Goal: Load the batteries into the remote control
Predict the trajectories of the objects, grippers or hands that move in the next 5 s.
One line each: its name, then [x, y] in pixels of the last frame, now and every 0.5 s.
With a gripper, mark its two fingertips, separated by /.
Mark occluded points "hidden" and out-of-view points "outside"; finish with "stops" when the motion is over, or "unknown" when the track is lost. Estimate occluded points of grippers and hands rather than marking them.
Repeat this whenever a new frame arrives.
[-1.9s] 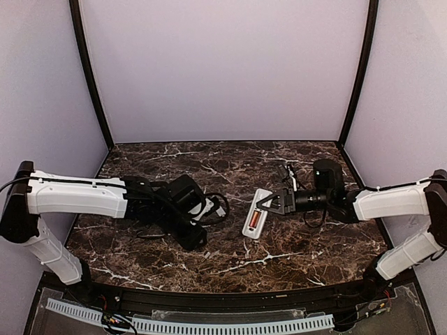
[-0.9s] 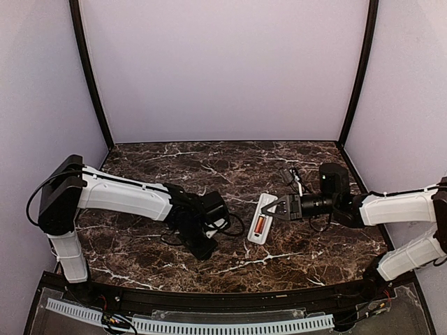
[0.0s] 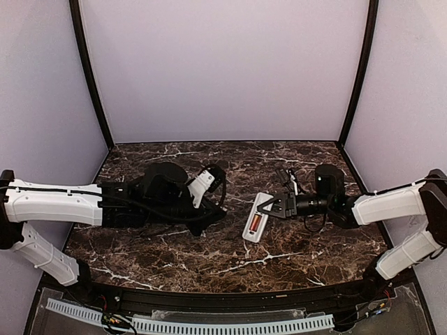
white remote control: [258, 217] [249, 217] [249, 215] [249, 214] [248, 216] [245, 221] [240, 224] [236, 227] [235, 229] [235, 231] [236, 232]
small battery: [223, 209] hidden hidden hidden hidden [245, 227] hidden [235, 235] [234, 237] hidden hidden
robot's left gripper: [223, 213]/[225, 215] [245, 218]/[247, 220] [248, 216]/[250, 218] [245, 209]/[250, 213] [238, 205]/[250, 216] [227, 201]/[235, 221] [234, 222]/[235, 235] [236, 224]/[237, 234] [236, 225]/[237, 235] [236, 229]/[236, 235] [236, 232]/[236, 236]
robot's right gripper: [258, 209]/[259, 210] [250, 209]/[251, 210] [248, 207]/[249, 208] [248, 204]/[248, 206] [248, 206]/[248, 207] [245, 212]/[246, 213] [238, 217]/[238, 218] [234, 219]/[235, 220] [232, 221]/[233, 221] stops

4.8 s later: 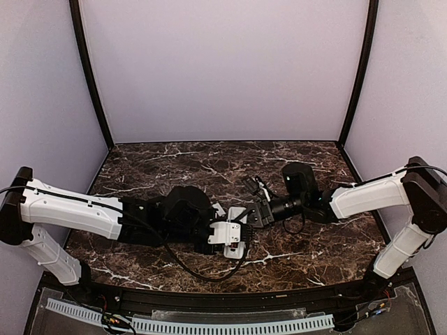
white remote control: [236, 232] [237, 232] [230, 215] [246, 234] [247, 218] [247, 222] [254, 218] [263, 219] [263, 226] [255, 224] [249, 221]
small battery: hidden hidden [228, 221] [244, 240] [245, 224] [246, 227] [252, 223] [260, 225] [260, 231] hidden hidden
robot's left gripper: [235, 231]/[235, 235] [236, 234]/[236, 236] [224, 210]/[228, 226] [213, 203]/[223, 220] [232, 226]/[241, 240] [236, 221]/[245, 231] [232, 215]/[243, 225] [218, 195]/[230, 204] [224, 213]/[240, 227] [242, 221]/[259, 236] [242, 223]/[253, 231]
robot's right gripper: [233, 224]/[234, 225] [234, 223]/[235, 224] [230, 205]/[231, 206] [248, 225]/[249, 226] [249, 210]/[250, 210] [248, 214]/[249, 214] [252, 211]/[254, 211] [270, 205]/[272, 206] [264, 218]/[266, 219] [252, 217]/[254, 219] [248, 213]/[251, 215]

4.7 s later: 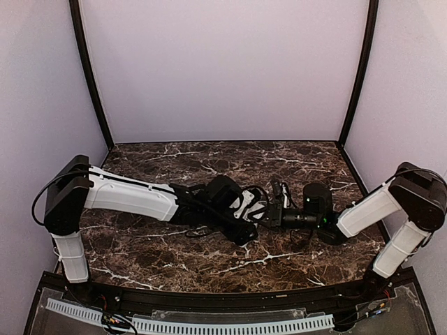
white remote control: [251, 221] [246, 221] [229, 238] [230, 243] stops
white battery cover: hidden hidden hidden hidden hidden hidden hidden hidden hidden [222, 200] [233, 228]
robot's left gripper: [240, 222]/[256, 236] [236, 226]/[247, 235] [223, 238]/[230, 250] [224, 243]/[230, 256] [223, 234]/[231, 251] [214, 205]/[222, 216] [220, 208]/[225, 215] [221, 213]/[224, 216] [224, 214]/[224, 214] [230, 203]/[230, 203] [231, 230]/[231, 230]
robot's right gripper: [249, 216]/[251, 217] [250, 212]/[255, 217] [270, 199]/[283, 204] [276, 201]/[288, 205] [276, 202]/[288, 204] [275, 203]/[286, 202] [275, 205]/[285, 204] [274, 207]/[284, 206] [275, 208]/[282, 206] [273, 211]/[277, 201] [259, 226]/[258, 210]

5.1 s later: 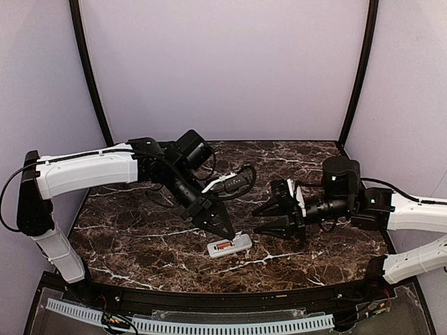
white battery cover: [236, 236] [237, 239] [237, 239] [239, 221] [234, 225] [230, 251] [224, 258] hidden hidden hidden [220, 247]
robot's left gripper: [233, 236]/[232, 236] [232, 239]/[232, 239] [234, 238]/[232, 240] [214, 186]/[213, 204] [210, 194]/[211, 218] [208, 231]/[198, 262] [221, 244]/[207, 265] [227, 252]/[216, 266] [225, 258]/[216, 268] [223, 258]/[217, 266] [210, 239]/[210, 248]
robot's right gripper: [254, 231]/[253, 215] [240, 249]/[238, 234] [235, 247]/[235, 245] [236, 230]/[236, 229] [234, 228]/[234, 227] [232, 255]/[232, 255] [229, 264]/[229, 263] [228, 267]/[228, 267] [227, 271]/[226, 270] [231, 262]/[230, 261] [259, 222]/[261, 222]

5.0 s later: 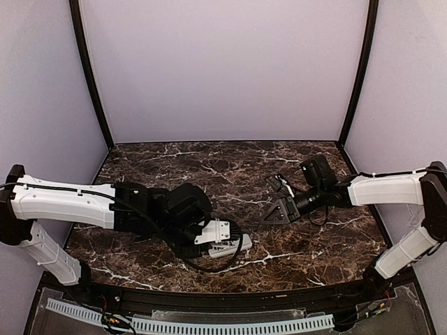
robot's left gripper: [210, 238]/[210, 247] [214, 240]/[216, 248] [215, 243]/[217, 250] [215, 240]/[218, 247] [215, 240]/[218, 247] [216, 242]/[218, 248] [217, 242]/[219, 248] [217, 241]/[219, 250] [217, 234]/[221, 249] [200, 220]/[209, 231] [210, 229]/[220, 240]
robot's right gripper: [260, 222]/[262, 222] [262, 223]/[265, 223] [261, 223]/[264, 225] [261, 224]/[264, 225] [261, 225]/[264, 226] [261, 225]/[264, 227] [261, 226]/[264, 227] [261, 226]/[264, 228] [261, 226]/[264, 228] [256, 223]/[258, 223] [242, 233]/[244, 233]

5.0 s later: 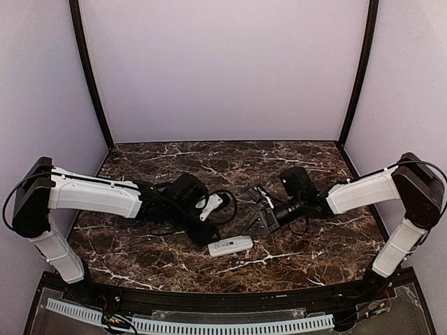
robot's left gripper: [210, 228]/[220, 239] [210, 236]/[220, 247] [212, 234]/[222, 245] [203, 217]/[218, 228] [189, 232]/[207, 235] [195, 242]/[213, 244] [200, 242]/[217, 243] [201, 244]/[215, 245] [200, 244]/[215, 245] [204, 245]/[218, 245] [204, 245]/[216, 246]
robot's right gripper: [242, 233]/[244, 233] [245, 230]/[247, 231] [243, 229]/[244, 230] [236, 238]/[237, 238] [225, 240]/[226, 240] [223, 245]/[224, 245] stops

